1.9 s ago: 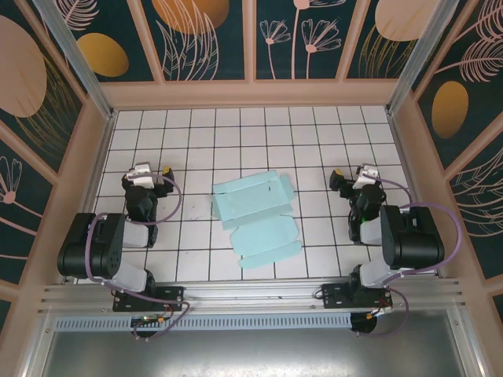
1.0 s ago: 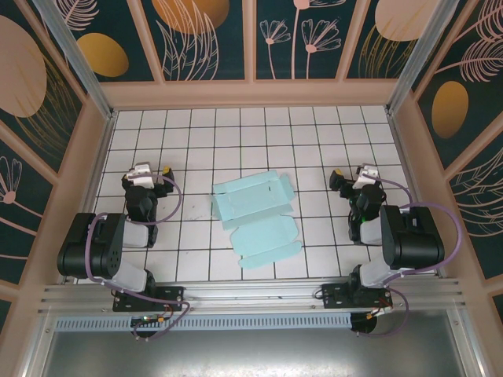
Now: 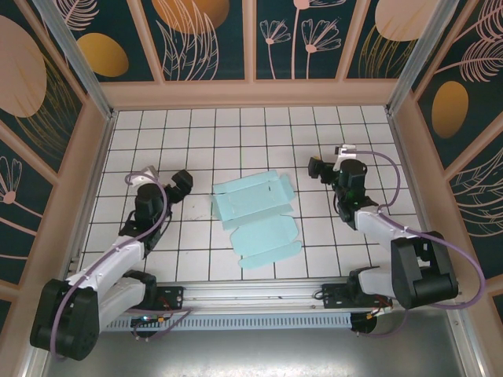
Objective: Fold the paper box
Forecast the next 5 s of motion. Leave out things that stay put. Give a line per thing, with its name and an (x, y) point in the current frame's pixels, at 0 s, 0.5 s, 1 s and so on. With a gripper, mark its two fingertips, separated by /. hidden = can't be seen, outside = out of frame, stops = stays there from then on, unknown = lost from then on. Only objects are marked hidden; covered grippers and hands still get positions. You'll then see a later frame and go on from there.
light blue paper box: (256, 218) (256, 218) (258, 218) (260, 215) (256, 207) (252, 200) (251, 199) (251, 199) (253, 195) (254, 191) (252, 188)
robot's left gripper: (165, 185)/(184, 172) (201, 206)/(216, 195) (212, 205)/(218, 200) (217, 197)/(217, 197) (220, 170)/(220, 170) (231, 157)/(236, 159) (209, 161)/(234, 164) (212, 193)/(233, 187) (221, 197)/(237, 191) (220, 175)/(236, 170) (214, 168)/(237, 162)
robot's right gripper: (316, 158)/(343, 160) (308, 165)/(333, 168) (308, 165)/(333, 168) (316, 161)/(341, 164) (314, 162)/(339, 165) (314, 166)/(339, 168) (304, 155)/(328, 156) (276, 166)/(291, 162) (275, 169)/(284, 167) (288, 184)/(298, 183) (297, 170)/(312, 173)

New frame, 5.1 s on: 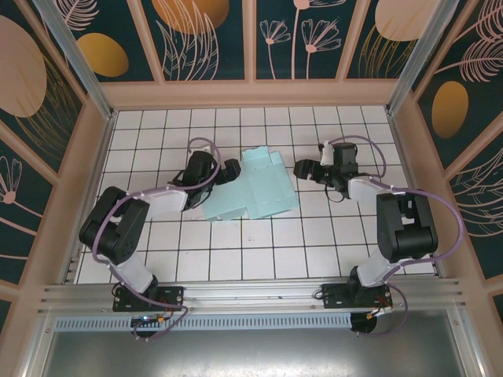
light blue paper box: (251, 187) (252, 187) (252, 186) (253, 185) (256, 181) (259, 178) (263, 177) stops
robot's left gripper: (214, 172)/(236, 165) (237, 186)/(245, 183) (237, 190)/(241, 189) (237, 189)/(243, 187) (228, 190)/(243, 184) (223, 188)/(243, 180) (222, 187)/(242, 179) (222, 184)/(242, 178) (224, 184)/(244, 177) (224, 185)/(244, 178) (226, 173)/(247, 167)
robot's right gripper: (296, 168)/(312, 171) (289, 169)/(307, 176) (284, 174)/(294, 178) (285, 177)/(285, 178) (285, 176)/(285, 176) (291, 173)/(292, 173) (298, 173)/(298, 173) (302, 170)/(312, 169) (305, 174)/(315, 175) (308, 175)/(308, 175) (298, 172)/(298, 172)

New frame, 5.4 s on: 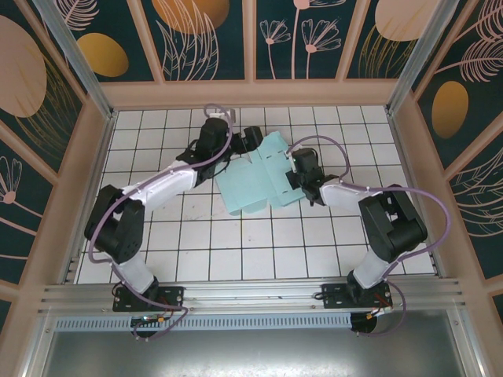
robot's left gripper: (238, 138)/(258, 133) (259, 120)/(277, 118) (269, 120)/(285, 119) (269, 127)/(286, 126) (271, 130)/(287, 129) (270, 130)/(288, 133) (270, 139)/(283, 141) (272, 148)/(283, 148) (275, 149)/(282, 148) (276, 151)/(280, 149) (281, 147)/(284, 143)

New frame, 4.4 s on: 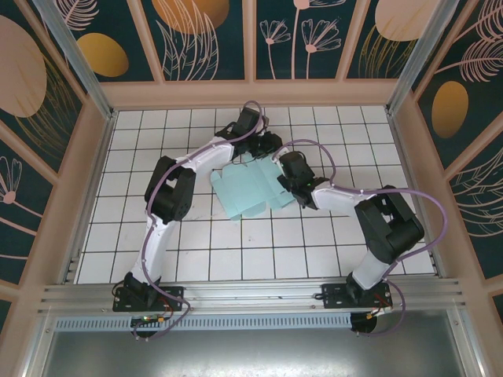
light blue paper box: (255, 181) (256, 176) (257, 174) (257, 176) (261, 174) (263, 173) (261, 173) stops
robot's left gripper: (277, 150)/(281, 147) (279, 148)/(283, 144) (282, 145)/(283, 143) (282, 147)/(283, 145) (266, 147)/(278, 134) (227, 139)/(248, 137) (233, 143)/(251, 150) (240, 143)/(251, 150) (246, 153)/(250, 156) (245, 157)/(247, 158) (244, 156)/(245, 156)
robot's right gripper: (292, 167)/(292, 167) (294, 165)/(294, 165) (294, 163)/(294, 163) (294, 163)/(294, 163) (297, 164)/(297, 164) (304, 164)/(304, 163) (299, 163)/(299, 163) stops

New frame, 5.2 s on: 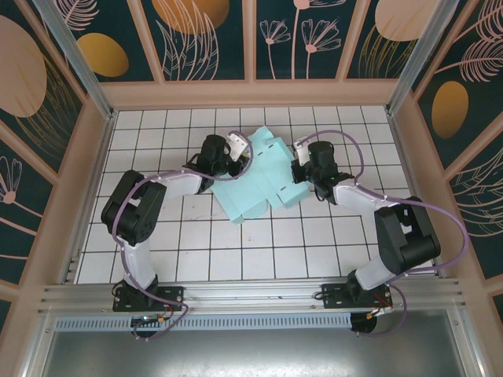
light blue paper box: (259, 176) (260, 173) (261, 171) (260, 173) (258, 178) (256, 183) (255, 185) (255, 185) (255, 186) (257, 188) (260, 190)
robot's left gripper: (245, 156)/(247, 157) (252, 156)/(253, 158) (254, 159)/(257, 162) (223, 131)/(243, 140) (227, 130)/(250, 135) (226, 141)/(245, 143) (230, 155)/(240, 158) (236, 162)/(243, 164) (242, 163)/(242, 163) (245, 169)/(245, 169) (250, 176)/(250, 176)

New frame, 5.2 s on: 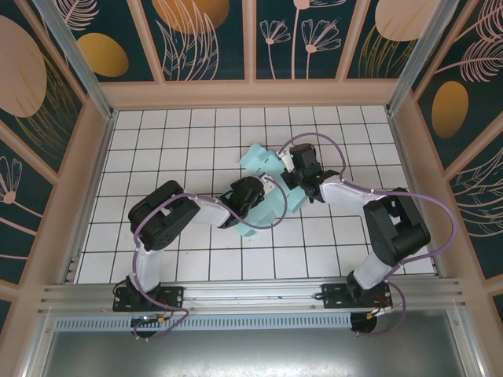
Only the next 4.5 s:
light blue paper box: (261, 191) (261, 189) (260, 186) (256, 182) (254, 185) (252, 187) (251, 189) (253, 188) (255, 188) (259, 188)
robot's left gripper: (252, 181)/(252, 181) (252, 176)/(252, 176) (254, 173)/(258, 177) (237, 150)/(259, 157) (259, 147)/(270, 137) (266, 152)/(271, 142) (269, 155)/(271, 151) stops

